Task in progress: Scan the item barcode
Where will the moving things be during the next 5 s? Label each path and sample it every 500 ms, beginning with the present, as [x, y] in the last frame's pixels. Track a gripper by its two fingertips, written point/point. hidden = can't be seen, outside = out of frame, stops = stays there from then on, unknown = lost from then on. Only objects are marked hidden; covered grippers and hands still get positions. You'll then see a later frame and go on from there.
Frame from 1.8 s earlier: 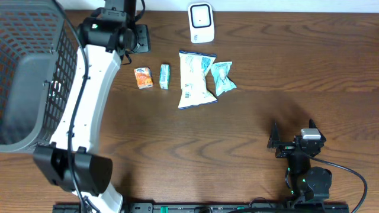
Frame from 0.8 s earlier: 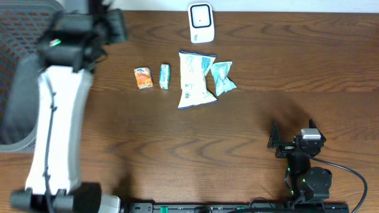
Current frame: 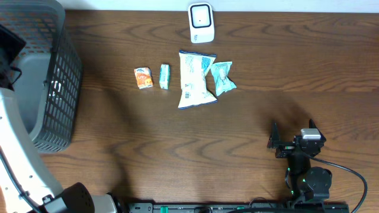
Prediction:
robot's left gripper: outside/[9, 40] [0, 63]/[13, 45] [16, 82]/[33, 69] [36, 92]/[60, 80] [43, 98]/[69, 88] [43, 93]/[65, 85] [47, 91]/[62, 85] [29, 76]/[46, 68] outside [117, 19]/[135, 15] [136, 36]/[152, 34]

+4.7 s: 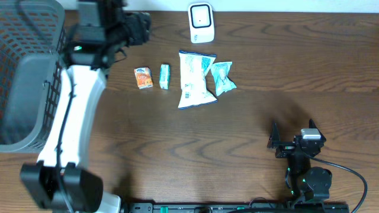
robot's left gripper: [131, 25]/[149, 23] [137, 40]/[154, 38] [137, 50]/[158, 48] [125, 34]/[152, 31] [101, 76]/[136, 72] [93, 103]/[127, 93] [98, 109]/[132, 99] [102, 120]/[133, 109] [94, 125]/[125, 113] stops
robot's right gripper: [274, 121]/[307, 120] [274, 121]/[307, 120] [274, 121]/[307, 120] [274, 121]/[307, 120] [274, 121]/[307, 120] [274, 121]/[307, 120] [274, 121]/[307, 120] [274, 121]/[307, 120] [273, 121]/[306, 120] [268, 121]/[296, 120] [264, 122]/[276, 123]

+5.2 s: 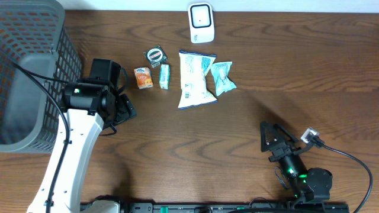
large white snack bag: [196, 79] [196, 79] [196, 79] [196, 79] [196, 79] [196, 79] [196, 79] [196, 79] [196, 79] [194, 79] [187, 80]
robot's right gripper: [263, 123]/[274, 124] [278, 126]/[288, 113] [294, 116]/[323, 100] [260, 63]/[288, 59] [217, 79]/[242, 76] [213, 83]/[238, 80] [216, 83]/[236, 80] [215, 69]/[230, 67] [204, 72]/[215, 72] [186, 89]/[197, 88] [185, 92]/[197, 90]

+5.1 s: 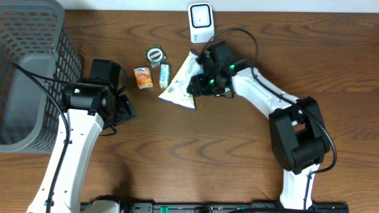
teal wipes packet: [223, 78] [222, 77] [222, 77] [218, 76] [217, 75] [215, 75] [215, 75] [216, 75] [219, 79] [226, 87] [230, 90]
robot's right gripper: [188, 90]/[201, 90] [198, 81]/[218, 81] [199, 74]/[221, 76] [188, 70]/[207, 71] [182, 78]/[201, 79] [171, 80]/[188, 79] [175, 82]/[194, 81] [201, 68]/[220, 66] [210, 82]/[217, 82] [230, 98]/[230, 98] [231, 84]/[231, 83]

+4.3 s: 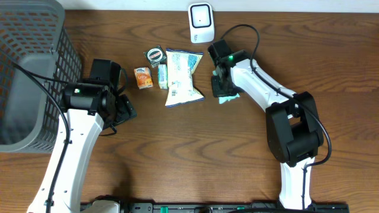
teal wipes packet: [225, 86] [228, 89] [232, 92] [238, 94] [243, 95] [247, 103] [250, 109] stops
robot's right gripper: [225, 93]/[225, 93] [231, 94]/[233, 94] [231, 84]/[231, 84] [245, 90]/[245, 90] [250, 96]/[250, 96] [248, 109]/[248, 109] [248, 104]/[265, 104] [224, 113]/[243, 108] [230, 112]/[250, 107] [214, 99]/[235, 96] [186, 68]/[210, 69]

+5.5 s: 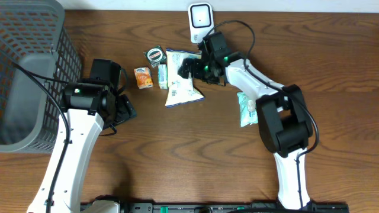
large white snack bag: [184, 77] [184, 78] [198, 67] [197, 44] [195, 32] stops
robot's right gripper: [177, 72]/[198, 76] [185, 77]/[185, 77] [197, 65]/[197, 65] [198, 38]/[198, 38] [195, 30]/[195, 30] stops

